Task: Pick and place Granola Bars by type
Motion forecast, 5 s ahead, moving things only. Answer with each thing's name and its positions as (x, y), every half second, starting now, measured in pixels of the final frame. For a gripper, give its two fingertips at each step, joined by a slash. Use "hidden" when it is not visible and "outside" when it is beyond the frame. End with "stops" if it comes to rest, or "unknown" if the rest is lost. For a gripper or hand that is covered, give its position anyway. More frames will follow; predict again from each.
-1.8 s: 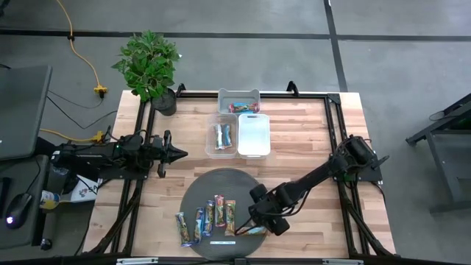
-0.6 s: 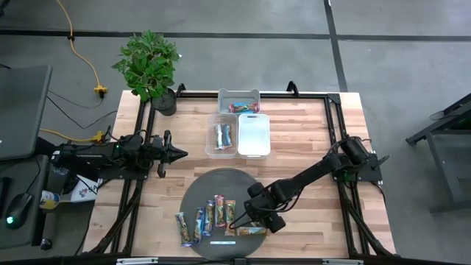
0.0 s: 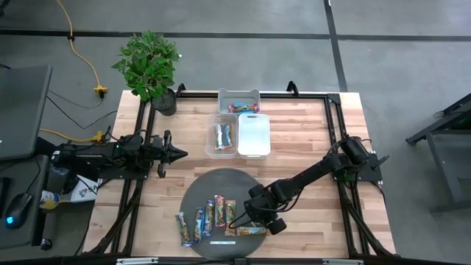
green granola bar: (252, 218) (252, 218) (250, 215) (233, 204) (208, 187) (190, 157) (190, 120) (206, 124) (220, 128) (219, 134) (218, 137)
robot's right gripper: (263, 219)/(260, 214) (262, 218)/(261, 215) (261, 218)/(260, 215) (242, 211)/(242, 209) (210, 199)/(209, 196) (189, 160)/(190, 157) (191, 120)/(192, 119) (210, 103)/(211, 103) (208, 115)/(210, 115) (220, 121)/(222, 121) (225, 128)/(226, 128)

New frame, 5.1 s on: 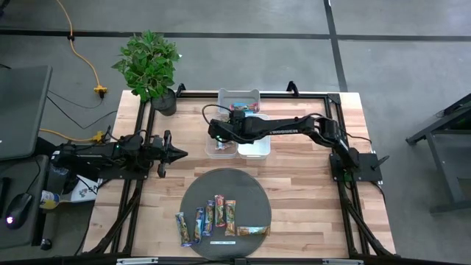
robot's right gripper: (226, 129)/(227, 129) (226, 130)/(230, 131) (223, 131)/(229, 132) (218, 126)/(224, 124) (218, 133)/(222, 129) (230, 174)/(233, 168) (244, 200)/(246, 192) (250, 215)/(250, 205) (259, 230)/(259, 217) (264, 243)/(262, 228) (258, 242)/(257, 227)

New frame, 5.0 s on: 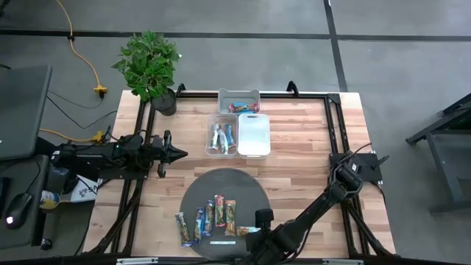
tan granola bar: (253, 230) (253, 230) hidden hidden hidden hidden hidden (226, 240) (205, 228) (199, 191) (200, 150)
robot's right gripper: (258, 242)/(257, 227) (250, 241)/(250, 226) (248, 242)/(249, 228) (246, 242)/(247, 229) (248, 238)/(248, 231) (250, 236)/(250, 232) (246, 234)/(246, 230) (229, 249)/(228, 244) (205, 235)/(203, 230) (198, 202)/(196, 197) (198, 166)/(196, 161)

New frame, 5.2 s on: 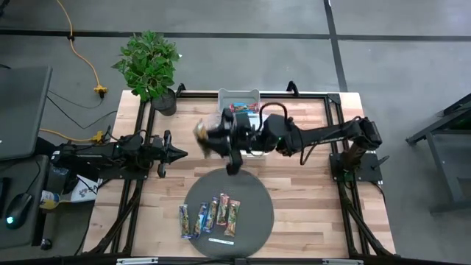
tan granola bar: (200, 133) (210, 101) (222, 101) (233, 121) (227, 131) (224, 134) (224, 136) stops
robot's right gripper: (197, 141)/(196, 137) (209, 96)/(212, 94) (217, 101)/(219, 101) (229, 119)/(232, 120) (221, 127)/(224, 128) (221, 129)/(223, 129) (220, 130)/(223, 130) (217, 132)/(224, 131) (216, 127)/(222, 125) (219, 142)/(219, 133) (230, 171)/(226, 158)

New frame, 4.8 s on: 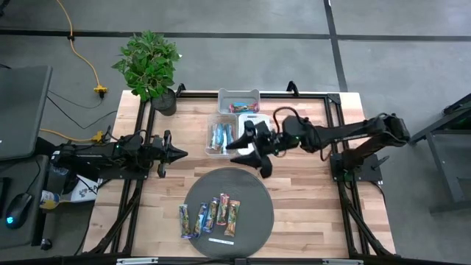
orange granola bar: (233, 218) (233, 218) (233, 218) (233, 218) (233, 218) (233, 218) (232, 218) (231, 218) (231, 218) (230, 217) (214, 222)
robot's right gripper: (228, 160)/(225, 148) (228, 180)/(224, 166) (219, 193)/(213, 179) (235, 212)/(225, 205) (239, 223)/(228, 222) (235, 223)/(224, 220) (241, 220)/(231, 217) (238, 222)/(229, 218) (236, 221)/(231, 218) (236, 219)/(232, 217) (224, 223)/(221, 219)

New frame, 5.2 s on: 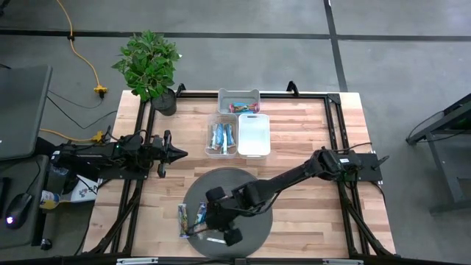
orange granola bar: (205, 225) (178, 225) (162, 222) (158, 169) (174, 115) (199, 119) (214, 125) (216, 132) (217, 137) hidden (217, 138)
robot's right gripper: (213, 226)/(211, 221) (184, 234)/(183, 228) (168, 226)/(166, 220) (159, 178)/(160, 172) (173, 109)/(176, 107) (204, 104)/(207, 104) (216, 128)/(219, 128) (213, 134)/(220, 134) (206, 135)/(213, 129) (207, 152)/(213, 147) (228, 168)/(236, 163)

